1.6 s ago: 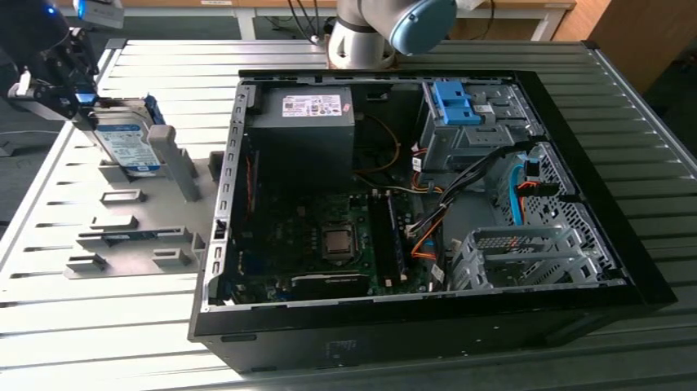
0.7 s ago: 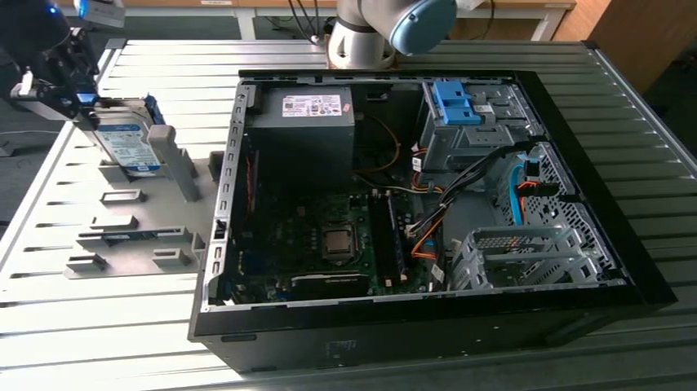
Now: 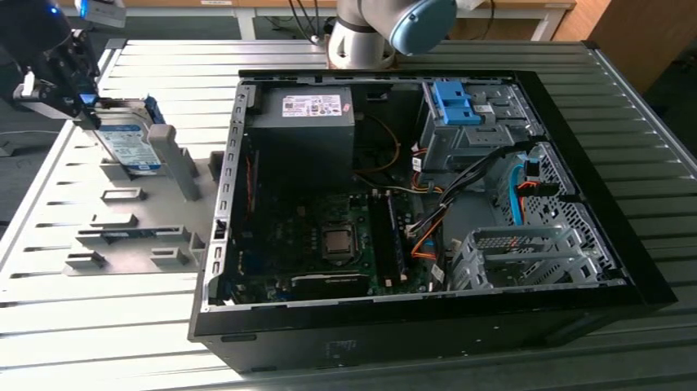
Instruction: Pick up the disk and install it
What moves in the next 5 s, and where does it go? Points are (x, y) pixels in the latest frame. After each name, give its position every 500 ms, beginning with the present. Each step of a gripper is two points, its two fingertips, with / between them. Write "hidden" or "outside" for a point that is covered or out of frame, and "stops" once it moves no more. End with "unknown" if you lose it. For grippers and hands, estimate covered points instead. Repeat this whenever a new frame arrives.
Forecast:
hard disk drive in blue caddy: (135, 139) (135, 139) (135, 139) (135, 139) (135, 139) (135, 139) (134, 137) (133, 135) (131, 133) (129, 130) (127, 126)
black robot gripper: (92, 123)/(96, 108) (92, 123)/(96, 108) (92, 123)/(96, 108) (92, 123)/(96, 108) (92, 124)/(96, 108) (91, 123)/(95, 108) (90, 122)/(95, 106) (88, 120)/(93, 104) (86, 117)/(91, 102) (83, 113)/(89, 98) (80, 109)/(86, 93)

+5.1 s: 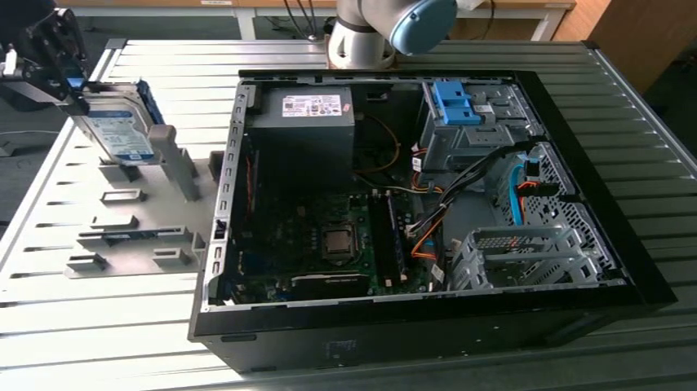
hard disk drive in blue caddy: (126, 125) (125, 123) (124, 121) (124, 120) (123, 119) (120, 116) (117, 111) (114, 107) (111, 103) (108, 98) (106, 94)
black robot gripper: (80, 109)/(85, 92) (78, 106)/(84, 90) (77, 104)/(83, 88) (76, 103)/(82, 87) (75, 102)/(81, 86) (72, 97)/(77, 81) (68, 92)/(74, 76) (65, 87)/(70, 71) (61, 82)/(67, 65) (57, 77)/(62, 60) (54, 73)/(59, 56)

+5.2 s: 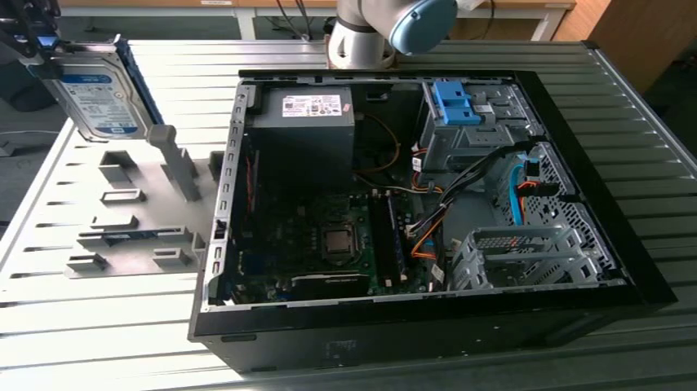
hard disk drive in blue caddy: (105, 92) (102, 89) (100, 86) (98, 83) (96, 79) (93, 75) (91, 71) (88, 67) (86, 64) (85, 60) (83, 57)
black robot gripper: (52, 72)/(58, 54) (49, 68)/(55, 50) (46, 63)/(53, 46) (43, 59)/(50, 42) (40, 55)/(47, 38) (37, 50)/(44, 33) (34, 45)/(40, 28) (30, 41)/(37, 24) (28, 37)/(34, 19) (25, 32)/(32, 15) (23, 29)/(29, 11)

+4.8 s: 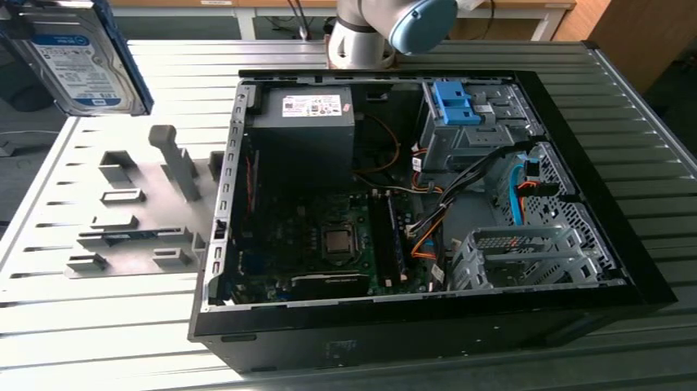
hard disk drive in blue caddy: (84, 59) (82, 55) (79, 50) (78, 48) (78, 48) (78, 48) (79, 47) (80, 47) (77, 42) (74, 36) (70, 30)
black robot gripper: (24, 30)/(30, 13) (21, 26)/(28, 8) (18, 20)/(25, 3) (17, 18)/(23, 2) (16, 17)/(23, 1) (16, 17)/(23, 1) (18, 17)/(24, 1) (19, 16)/(26, 0) (15, 11)/(22, 0) (12, 7)/(19, 0) outside

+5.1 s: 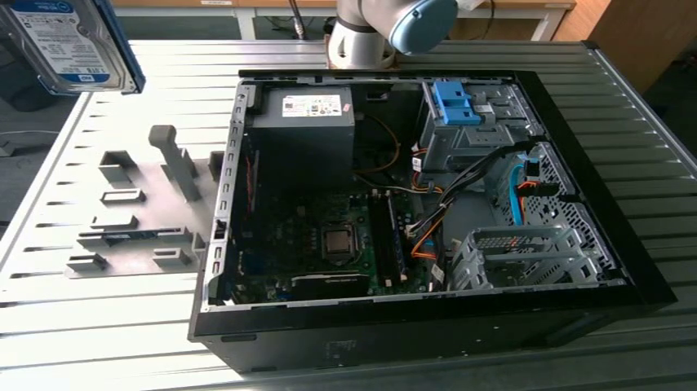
hard disk drive in blue caddy: (70, 29) (67, 26) (65, 22) (63, 19) (61, 15) (59, 11) (57, 8) (60, 7) (65, 7) (70, 7) (75, 7)

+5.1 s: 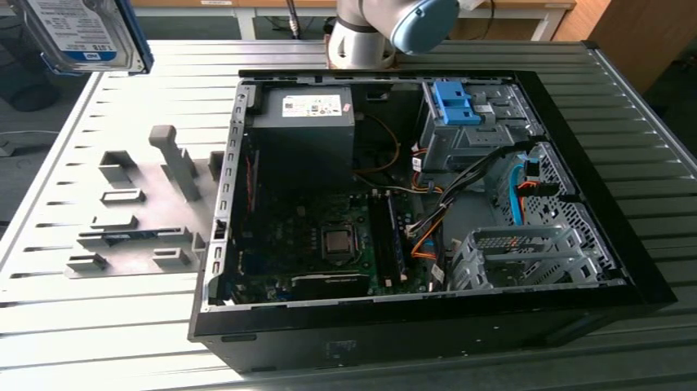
hard disk drive in blue caddy: (76, 7) (84, 7) (94, 7) (103, 7) (112, 7) (124, 7) (135, 7) (146, 7) (159, 7) (172, 7) (185, 7)

